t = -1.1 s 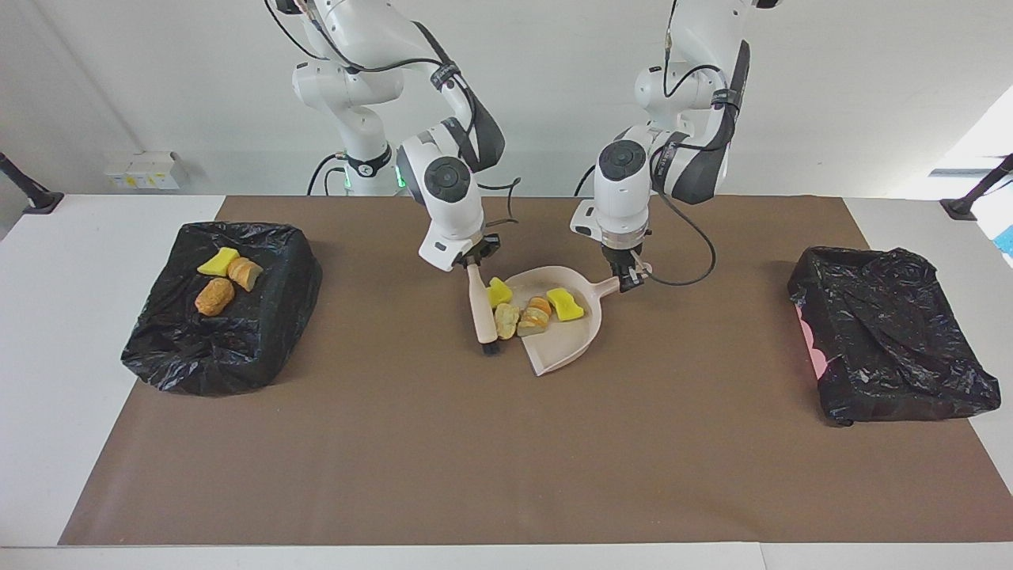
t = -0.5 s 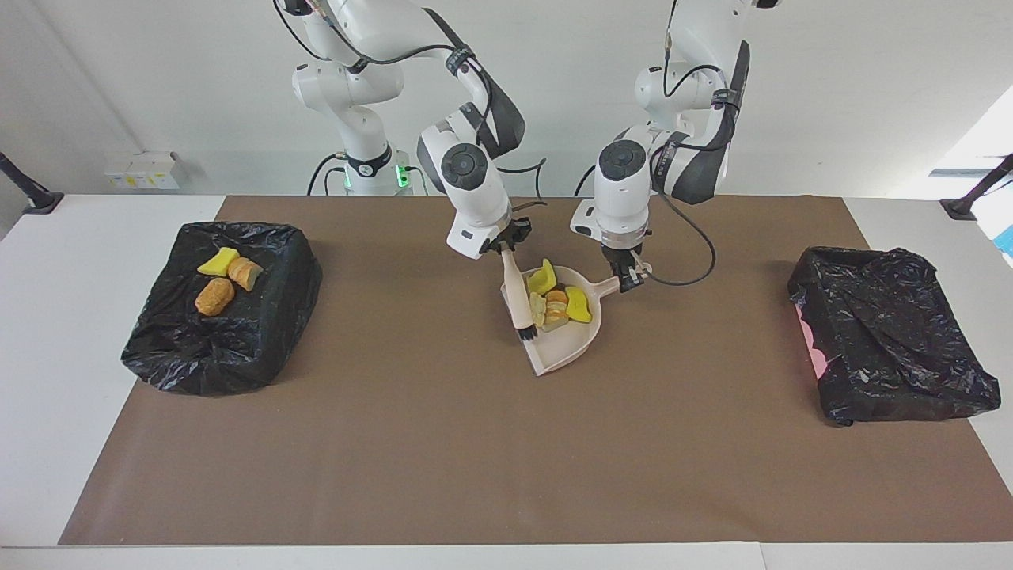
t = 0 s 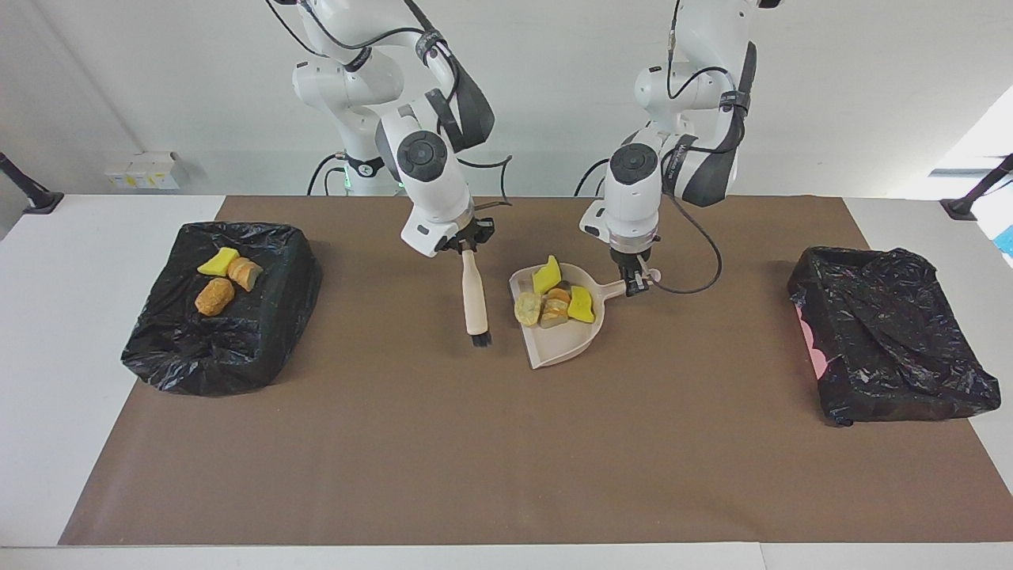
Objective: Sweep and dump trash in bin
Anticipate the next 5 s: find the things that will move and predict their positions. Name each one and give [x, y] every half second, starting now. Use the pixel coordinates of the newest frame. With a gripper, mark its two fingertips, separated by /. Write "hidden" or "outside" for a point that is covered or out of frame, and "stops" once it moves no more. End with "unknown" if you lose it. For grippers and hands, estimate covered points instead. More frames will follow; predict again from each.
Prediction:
beige hand brush: [473, 295] [478, 269] [509, 248] [552, 243] [568, 248] [565, 239] stops
beige dustpan: [560, 312] [592, 316] [668, 311] [791, 303] [893, 292] [951, 294] [971, 289] [981, 281] [985, 270] [967, 269] [886, 297]
yellow sponge wedge: [546, 274] [578, 278] [651, 270] [766, 258] [861, 248] [908, 255] [893, 268] [880, 281] [875, 285] [875, 285] hidden
yellow sponge piece: [581, 304] [613, 310] [688, 306] [809, 294] [913, 278] [973, 277] [972, 276] [953, 278] [929, 292] [913, 297] [915, 292]
small croissant piece: [527, 307] [561, 311] [635, 304] [758, 294] [859, 284] [897, 293] [853, 307] [853, 308] [853, 309] [853, 309] hidden
striped bread chunk: [554, 307] [586, 311] [660, 305] [783, 296] [885, 285] [938, 288] [930, 292] [902, 309] [893, 315] [893, 315] hidden
robot's left gripper: [626, 284]/[631, 295] [653, 292]/[657, 303] [734, 293]/[740, 305] [860, 271]/[872, 282] [962, 247]/[978, 256] outside outside outside outside outside [953, 227]/[971, 237]
robot's right gripper: [462, 251]/[473, 248] [460, 229]/[472, 228] [493, 205]/[504, 205] [541, 201]/[552, 201] [558, 213]/[569, 213] [547, 210]/[584, 210] [530, 202]/[573, 200] [486, 207]/[534, 203] [393, 223]/[446, 214] [339, 221]/[396, 216] [261, 230]/[319, 229]

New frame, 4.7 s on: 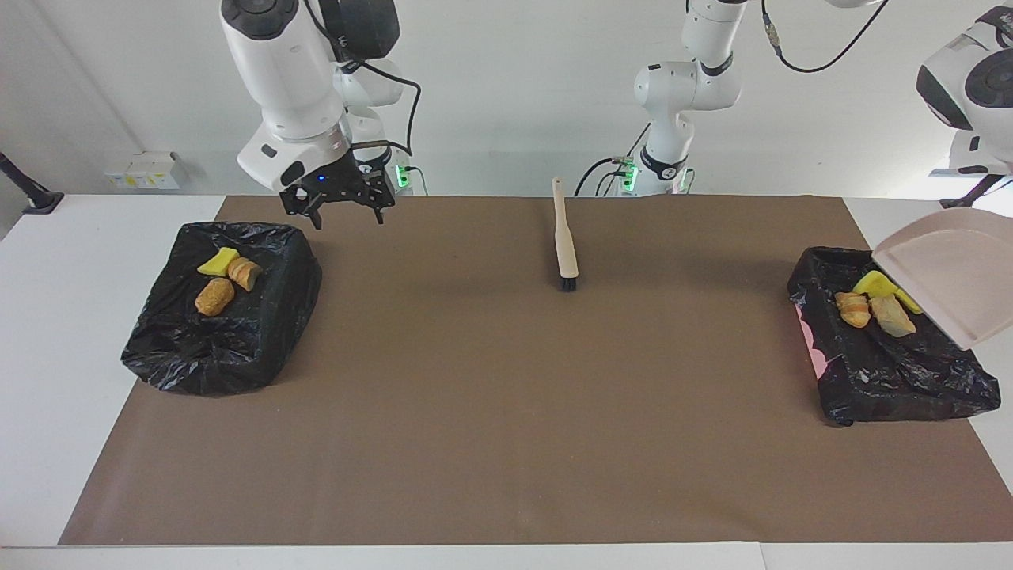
beige dustpan: [959, 271] [846, 311] [730, 345] [648, 373] [602, 398] [581, 407] stops
robot's left gripper: outside [902, 239]/[919, 248] [749, 267]/[767, 272] [623, 301]/[638, 303] [583, 326]/[598, 327] [570, 336]/[585, 336] [563, 335]/[593, 336] [594, 319]/[643, 319] [688, 244]/[743, 247] [750, 184]/[810, 185] [769, 169]/[830, 169]
robot's right gripper: [319, 225]/[376, 221] [239, 224]/[297, 226] [228, 199]/[285, 201] stops

